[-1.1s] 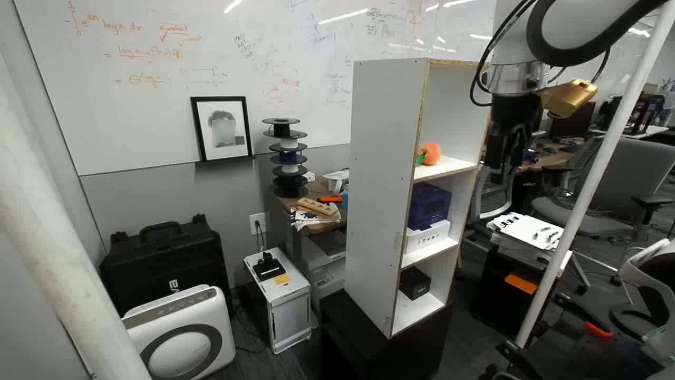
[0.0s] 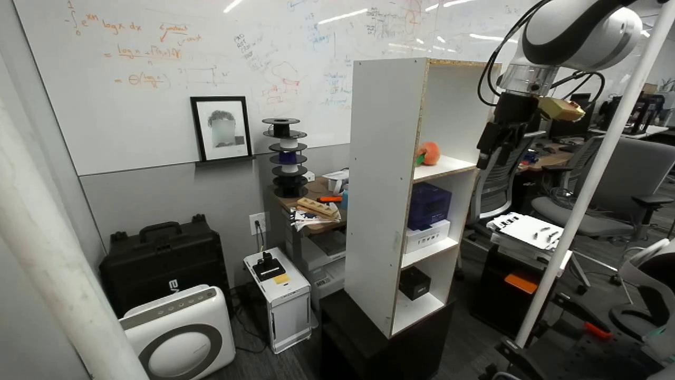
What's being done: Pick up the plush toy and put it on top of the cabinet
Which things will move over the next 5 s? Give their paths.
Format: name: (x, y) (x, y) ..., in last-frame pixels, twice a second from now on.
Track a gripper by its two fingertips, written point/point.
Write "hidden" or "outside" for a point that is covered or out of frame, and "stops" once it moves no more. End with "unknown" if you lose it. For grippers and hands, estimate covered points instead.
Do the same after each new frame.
peach plush toy: (428, 154) (428, 154) (428, 154) (428, 154) (429, 153) (449, 151) (487, 138) (494, 68) (465, 32) (451, 40) (438, 47)
gripper: (499, 167)/(481, 170) (466, 161)/(447, 164) (448, 156)/(428, 159) (445, 157)/(423, 159) (437, 154)/(419, 154) (457, 159)/(440, 161) (496, 144)/(481, 144) (513, 60)/(495, 55) (467, 46)/(445, 39) (452, 53)/(429, 47) (469, 46)/(439, 41)

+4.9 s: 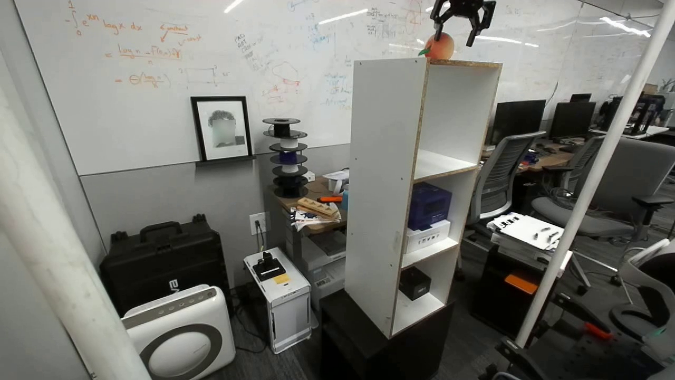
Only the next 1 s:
gripper: (467, 47)/(437, 42) (490, 41)/(460, 36) (527, 67)/(508, 67)

